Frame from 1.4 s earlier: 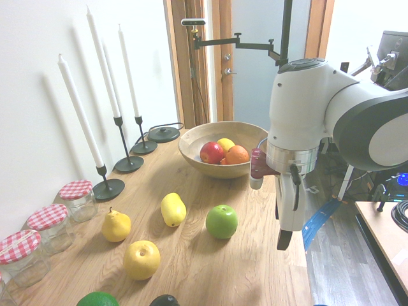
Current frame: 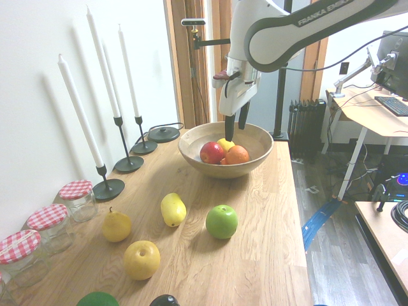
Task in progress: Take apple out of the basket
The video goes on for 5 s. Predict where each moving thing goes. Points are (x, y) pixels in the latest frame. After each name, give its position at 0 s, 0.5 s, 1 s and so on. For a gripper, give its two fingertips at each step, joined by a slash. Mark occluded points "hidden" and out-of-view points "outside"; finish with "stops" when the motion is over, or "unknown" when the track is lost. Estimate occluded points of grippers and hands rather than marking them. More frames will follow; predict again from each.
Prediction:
red apple: (212, 154) (212, 154) (213, 153) (214, 153) (214, 154) (208, 133) (200, 155) (191, 176) (196, 203) (201, 230) (205, 251)
yellow lemon: (225, 147) (225, 147) (228, 146) (231, 145) (228, 146) (223, 149) (220, 152) (217, 156) hidden hidden hidden
gripper: (240, 127)/(229, 138) (225, 137)/(214, 147) (219, 147)/(207, 156) (219, 150)/(208, 160) (217, 151)/(208, 159) (211, 133)/(203, 139) (193, 115)/(185, 124) (193, 178)/(188, 195) (200, 216)/(196, 237) (202, 240)/(198, 262) (204, 241)/(200, 264)

